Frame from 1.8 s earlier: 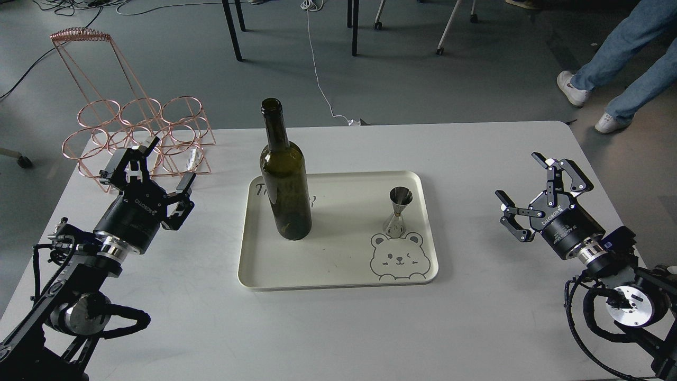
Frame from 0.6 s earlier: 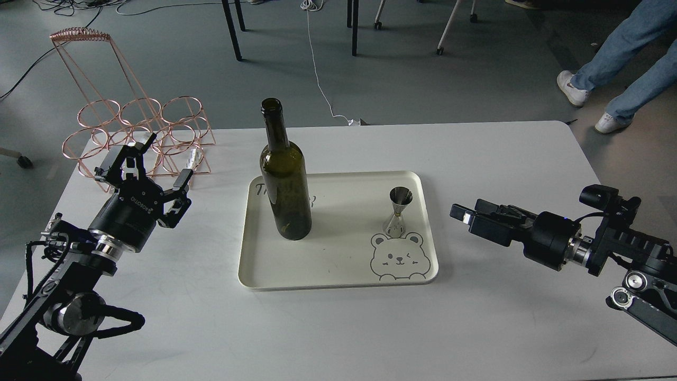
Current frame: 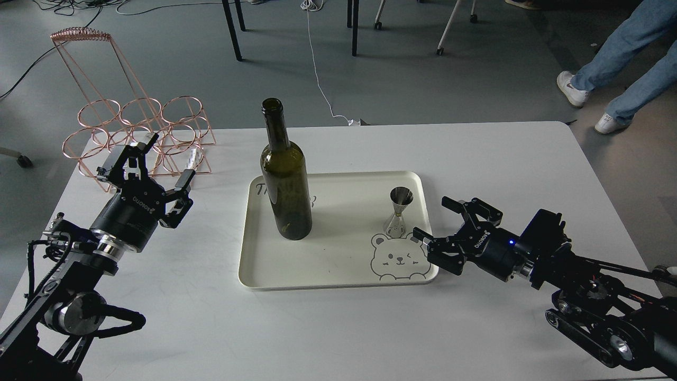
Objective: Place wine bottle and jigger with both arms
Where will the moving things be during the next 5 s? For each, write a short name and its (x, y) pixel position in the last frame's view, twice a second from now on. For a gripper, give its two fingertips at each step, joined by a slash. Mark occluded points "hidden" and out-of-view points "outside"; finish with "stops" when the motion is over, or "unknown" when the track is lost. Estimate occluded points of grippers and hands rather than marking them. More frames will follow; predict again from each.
steel jigger: (398, 212) (398, 212) (398, 212) (411, 195) (424, 177) (476, 179) (544, 191) (551, 195) (548, 198) stops
robot's right gripper: (414, 232)/(441, 204) (386, 222)/(412, 198) (377, 211)/(391, 198) (380, 207)/(386, 201) (393, 182)/(400, 176) (491, 147)/(500, 143) (532, 178)/(542, 176) (536, 183)/(549, 182) (528, 187)/(555, 183) (522, 194)/(557, 187) (560, 218)/(597, 206)

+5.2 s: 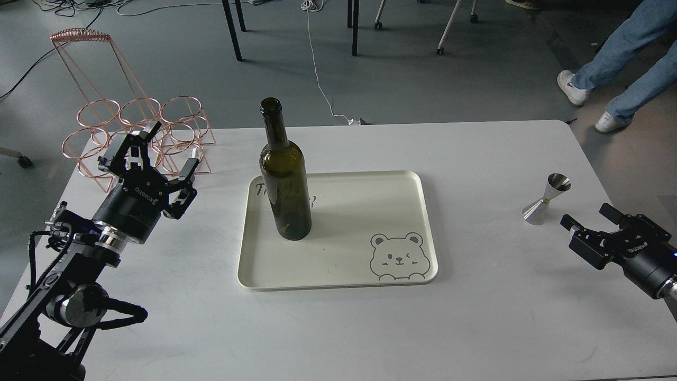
dark green wine bottle: (286, 178) (286, 178) (286, 178) (286, 178) (286, 178) (286, 178) (286, 178) (286, 178) (286, 178) (290, 178) (234, 114)
robot's left gripper: (159, 125)/(197, 159) (155, 123)/(193, 157) (137, 115)/(180, 148) (128, 76)/(165, 112) (229, 118)/(199, 100) (258, 138)/(227, 113) (289, 141)/(260, 116) (303, 138)/(278, 116) (302, 130)/(291, 121) (300, 113)/(296, 108) outside
robot's right gripper: (562, 217)/(597, 209) (539, 118)/(541, 145) (511, 79)/(480, 120) (506, 118)/(474, 156) (505, 120)/(474, 157) (502, 124)/(472, 162) stops

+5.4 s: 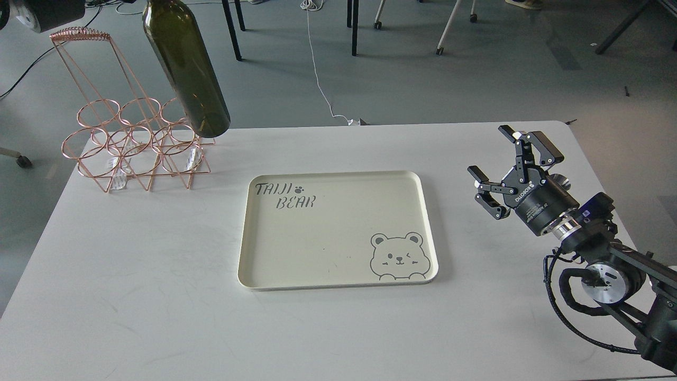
dark green wine bottle: (183, 57) (159, 67) (150, 73) (147, 77) (147, 81) (150, 90) (158, 103) (163, 111) (166, 120) stops
robot's left gripper: outside outside outside outside outside (135, 12)/(126, 9) (144, 30)/(135, 28) (151, 43)/(139, 41) (156, 55)/(141, 52) (162, 57)/(124, 50) outside

